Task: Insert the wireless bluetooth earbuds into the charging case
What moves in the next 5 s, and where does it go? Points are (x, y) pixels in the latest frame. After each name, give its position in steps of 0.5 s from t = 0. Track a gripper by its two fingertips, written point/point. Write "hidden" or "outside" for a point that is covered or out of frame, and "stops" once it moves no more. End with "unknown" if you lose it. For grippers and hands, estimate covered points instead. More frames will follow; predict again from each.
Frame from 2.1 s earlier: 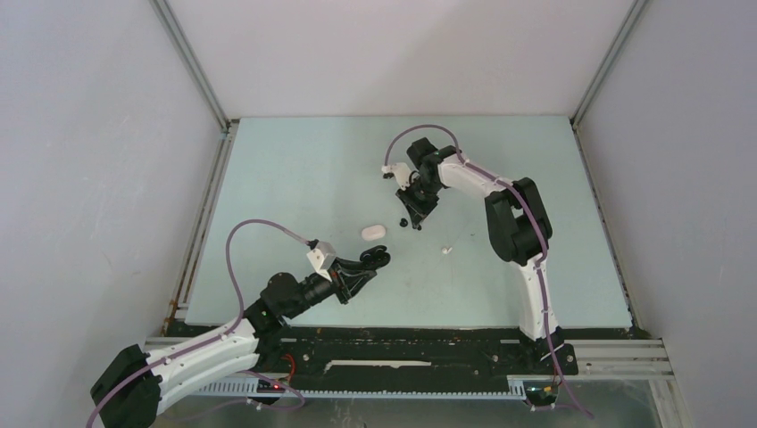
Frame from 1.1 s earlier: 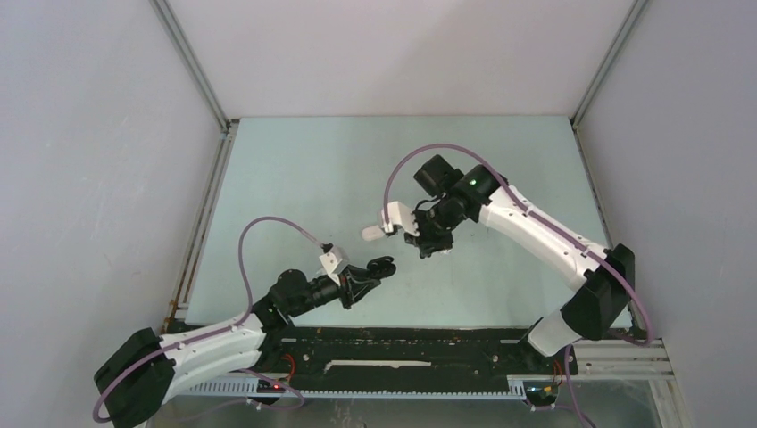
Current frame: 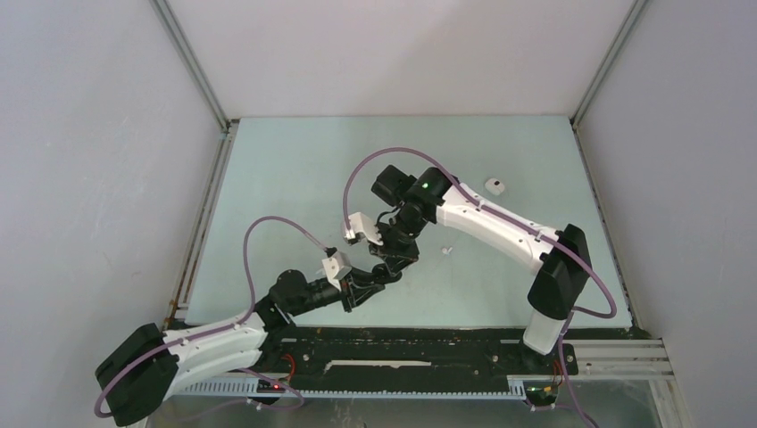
robot's right gripper: (391, 274)/(391, 273) (391, 272)/(391, 272) (391, 276)/(390, 271) (396, 267)/(395, 260) (416, 221)/(418, 216) (412, 213)/(413, 213) (411, 219)/(415, 218) (406, 222)/(409, 221) (403, 221)/(405, 221) (394, 221)/(396, 220) (394, 222)/(396, 221)

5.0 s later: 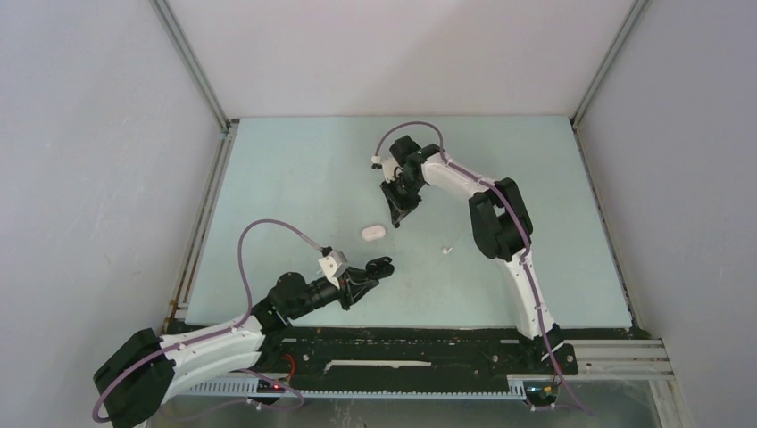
robot's left gripper: (375, 275)/(378, 279) (375, 276)/(378, 281) (376, 278)/(379, 283) (380, 285)/(383, 289) (383, 287)/(385, 292) stops
robot's right gripper: (395, 222)/(396, 221) (396, 223)/(397, 222) (410, 218)/(410, 218) (410, 254)/(409, 253) (400, 283)/(399, 281) (391, 289)/(390, 288) (387, 292)/(386, 291) (385, 289)/(384, 288) (384, 288)/(384, 287) (382, 288)/(382, 287) (391, 282)/(390, 280)

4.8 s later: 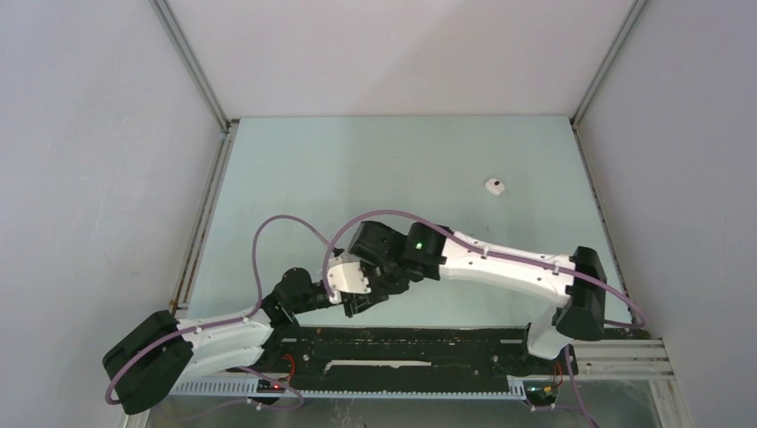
robot's right gripper: (384, 284)/(384, 283) (399, 266)/(399, 265) (390, 282)/(390, 281) (390, 290)/(389, 289) (389, 289)/(388, 288) (387, 290)/(387, 289) (389, 293)/(388, 285) (431, 236)/(441, 203) (424, 259)/(425, 240) (410, 290)/(406, 271) (429, 255)/(434, 226)

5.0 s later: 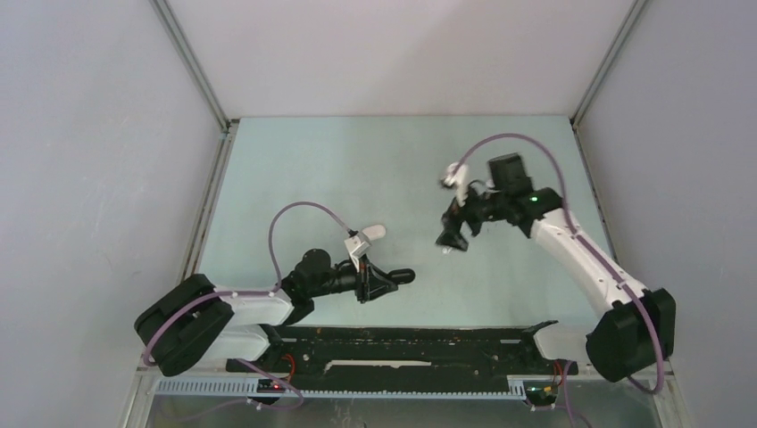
black charging case: (401, 277) (408, 244) (412, 233) stops
white charging case with a dark spot: hidden hidden hidden hidden hidden hidden (494, 186) (485, 212) (476, 240) (467, 259) (461, 260)
robot's left gripper: (395, 281)/(397, 285) (408, 254)/(411, 255) (408, 241)/(411, 239) (394, 246)/(413, 236) (353, 218)/(380, 220) (349, 247)/(374, 252) (362, 267)/(386, 275) (370, 268)/(395, 278) (352, 255)/(379, 262) stops
robot's right gripper: (435, 243)/(445, 215) (456, 215)/(477, 200) (466, 206)/(491, 193) (466, 207)/(491, 193) (479, 203)/(504, 195) (478, 196)/(496, 188) (484, 179)/(502, 173) (483, 191)/(495, 188) (480, 237)/(492, 238) (450, 256)/(467, 259) (470, 238)/(483, 234)

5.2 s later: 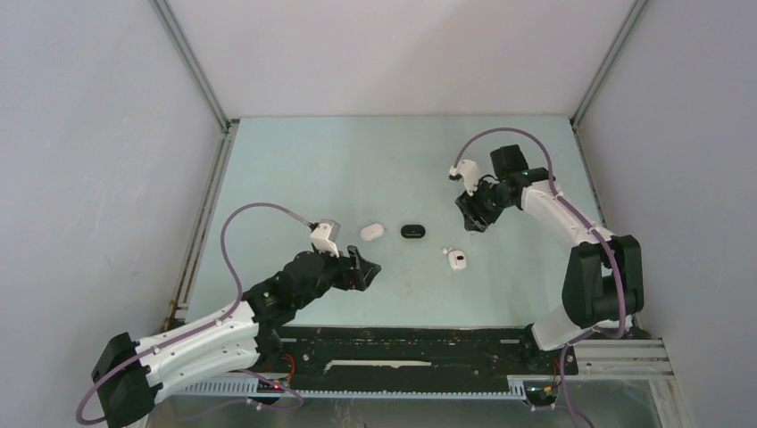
white charging case with a dark spot: (458, 260) (454, 261) (448, 264) (440, 267) hidden hidden hidden hidden hidden hidden hidden
robot's left gripper: (355, 261)/(378, 266) (350, 257)/(372, 263) (350, 258)/(372, 264) (350, 258)/(373, 265) (352, 258)/(374, 265) (352, 260)/(374, 267) (370, 273)/(388, 278) (412, 274)/(422, 277) (426, 273)/(429, 272) stops
robot's right gripper: (467, 227)/(476, 215) (470, 244)/(473, 229) (460, 265)/(460, 249) (445, 272)/(443, 255) (444, 278)/(439, 254) (444, 275)/(440, 260) (431, 269)/(430, 252) (431, 275)/(430, 258) stops

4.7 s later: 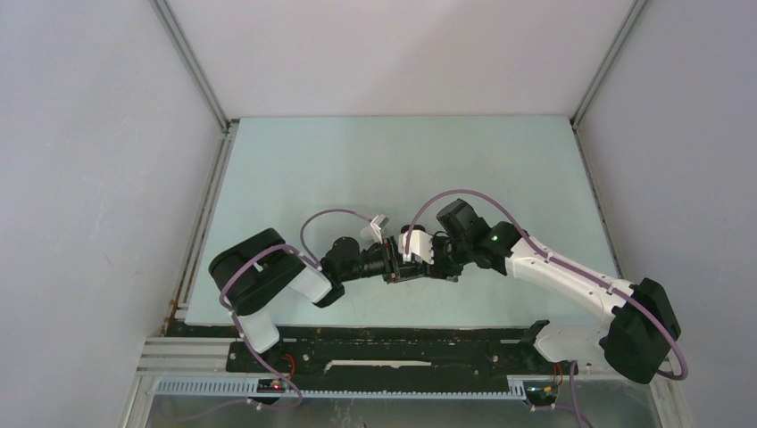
robot's left gripper: (428, 272)/(431, 271) (428, 273)/(431, 271) (431, 271)/(432, 270) (427, 276)/(428, 276) (416, 288)/(417, 293) (404, 289)/(405, 295) (404, 289)/(406, 295) (404, 286)/(405, 292) stops
robot's right gripper: (431, 275)/(431, 258) (431, 276)/(431, 259) (431, 276)/(431, 259) (431, 282)/(430, 255) (439, 244)/(445, 208) (421, 276)/(417, 252) (415, 290)/(411, 271) (412, 293)/(409, 280) (412, 286)/(410, 280) stops

